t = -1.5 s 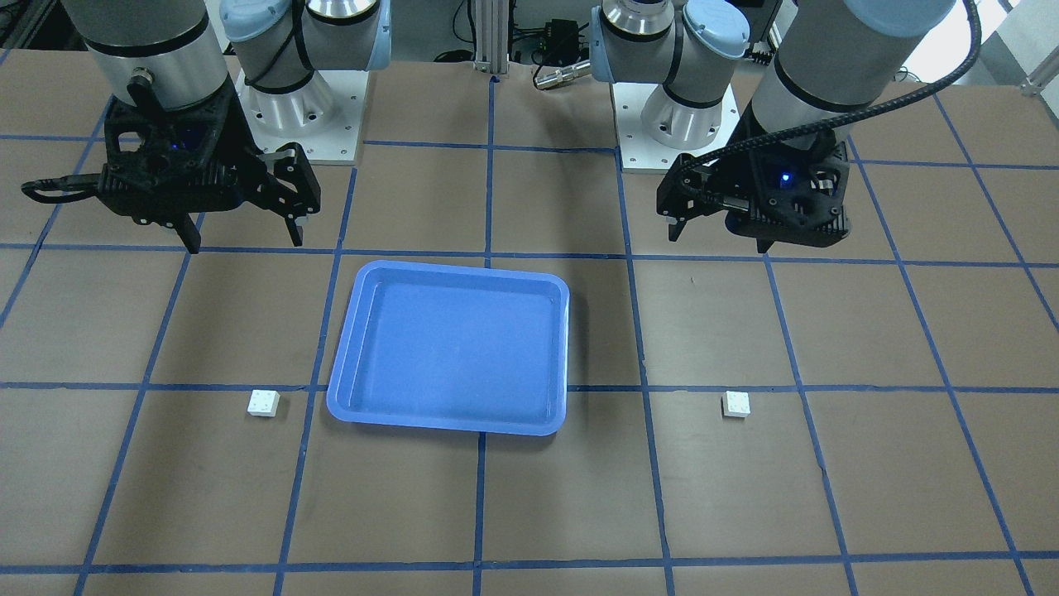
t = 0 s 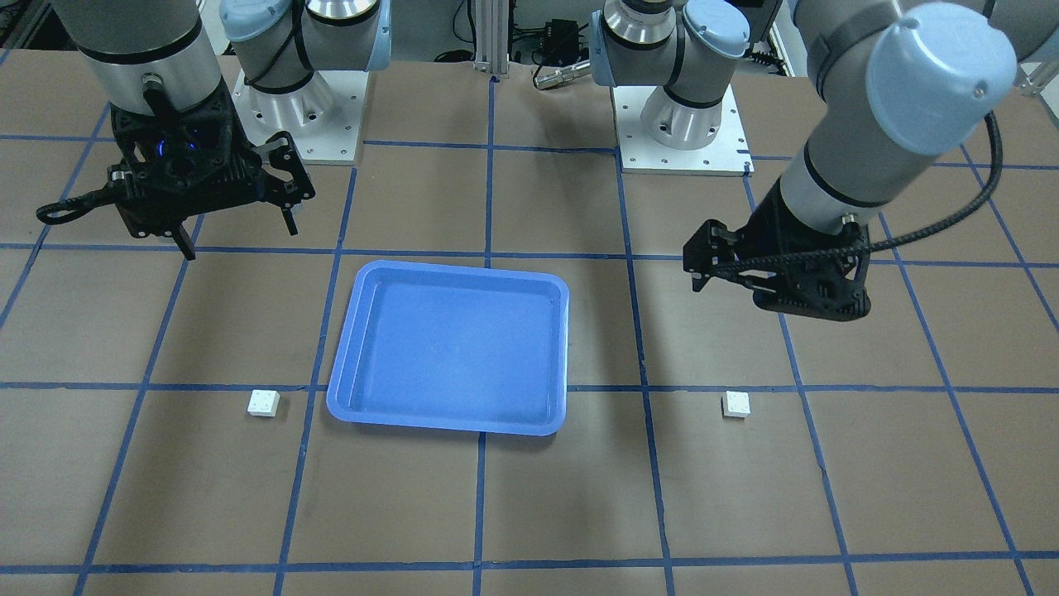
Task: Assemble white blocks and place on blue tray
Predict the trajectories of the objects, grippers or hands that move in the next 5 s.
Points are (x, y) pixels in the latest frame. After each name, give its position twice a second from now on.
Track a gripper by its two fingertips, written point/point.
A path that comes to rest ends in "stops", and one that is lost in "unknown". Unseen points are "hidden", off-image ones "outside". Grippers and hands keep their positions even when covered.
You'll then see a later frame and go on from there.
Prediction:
small white block: (263, 402) (263, 402) (263, 402) (263, 402) (263, 402) (263, 402) (262, 403) (259, 405) (256, 408) (289, 385) (339, 352)
robot's left gripper: (786, 322)/(713, 310) (804, 397)/(738, 382) (786, 420)/(728, 405) (766, 419)/(711, 404) (754, 415)/(714, 404) (748, 414)/(727, 408) (723, 410)/(699, 405) (621, 382)/(597, 379) (531, 351)/(507, 348) (485, 343)/(462, 339) (479, 348)/(457, 344)
robot's right gripper: (276, 232)/(185, 264) (149, 266)/(82, 330) (132, 341)/(100, 414) (195, 378)/(176, 445) (260, 360)/(245, 423) (263, 360)/(251, 420) (268, 369)/(257, 425) (265, 390)/(256, 427) (258, 399)/(252, 422) (276, 370)/(270, 394) (348, 330)/(344, 353)

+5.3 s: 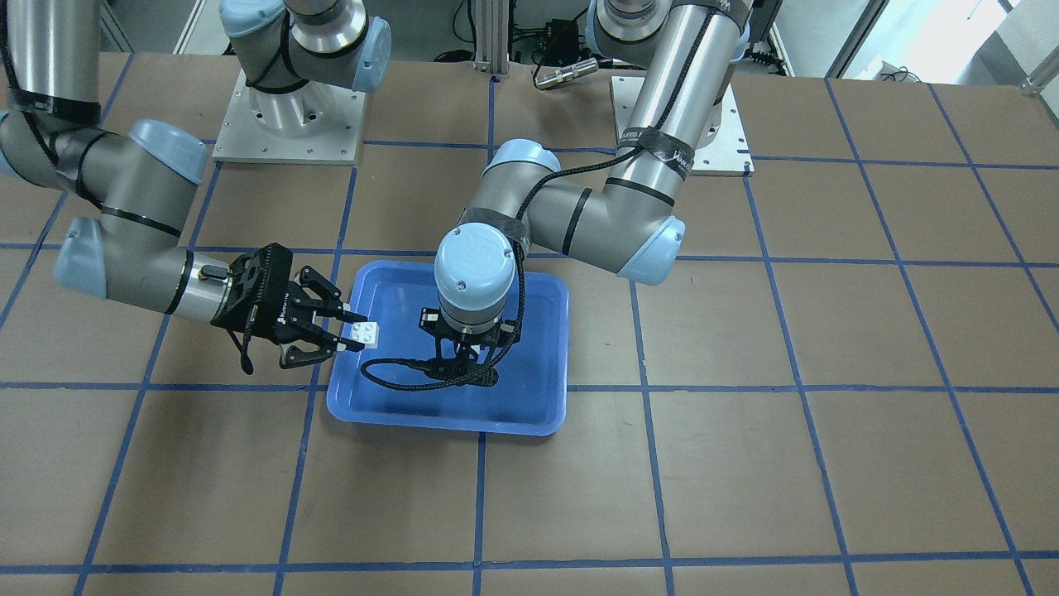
small white block: (364, 334) (387, 338) (409, 341) (422, 340) (435, 340) (443, 340) stops
robot's left gripper: (479, 348)/(458, 344) (482, 346)/(459, 343) (497, 344)/(442, 338) (529, 352)/(467, 346) (621, 349)/(554, 345) (717, 320)/(646, 317) (769, 273)/(695, 269) (775, 256)/(702, 252) stops
robot's right gripper: (372, 323)/(369, 345) (401, 325)/(398, 346) (419, 332)/(416, 352) (429, 332)/(426, 352) (439, 330)/(437, 350) (444, 329)/(442, 349) (448, 332)/(446, 352) (450, 332)/(448, 352) (450, 331)/(449, 351) (450, 324)/(444, 361) (435, 325)/(413, 382)

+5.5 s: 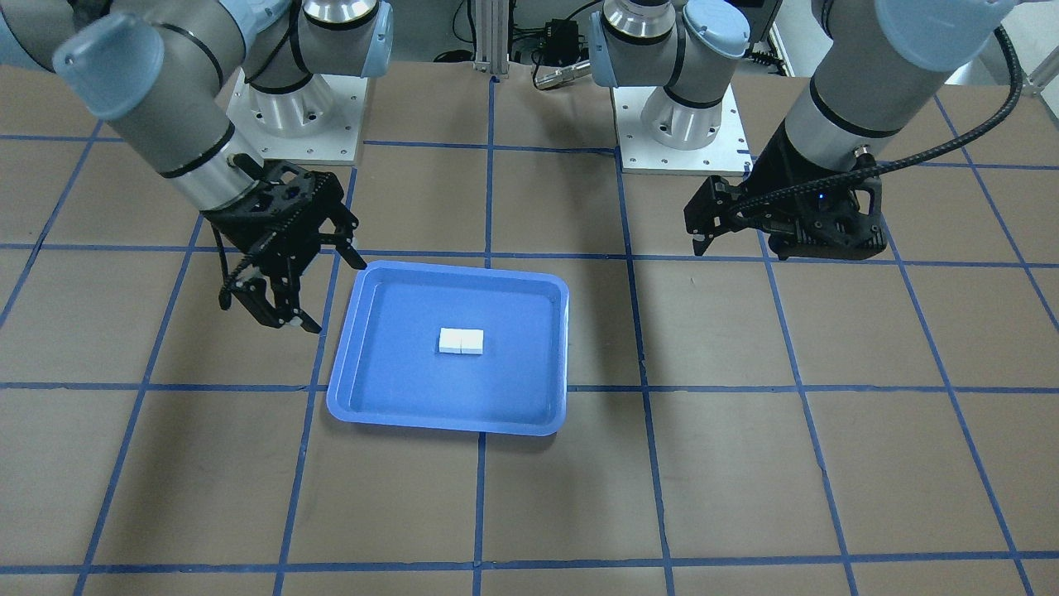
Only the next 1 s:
robot's right gripper: (364, 275)/(323, 333) (297, 225)/(224, 270) (313, 204)/(226, 223)

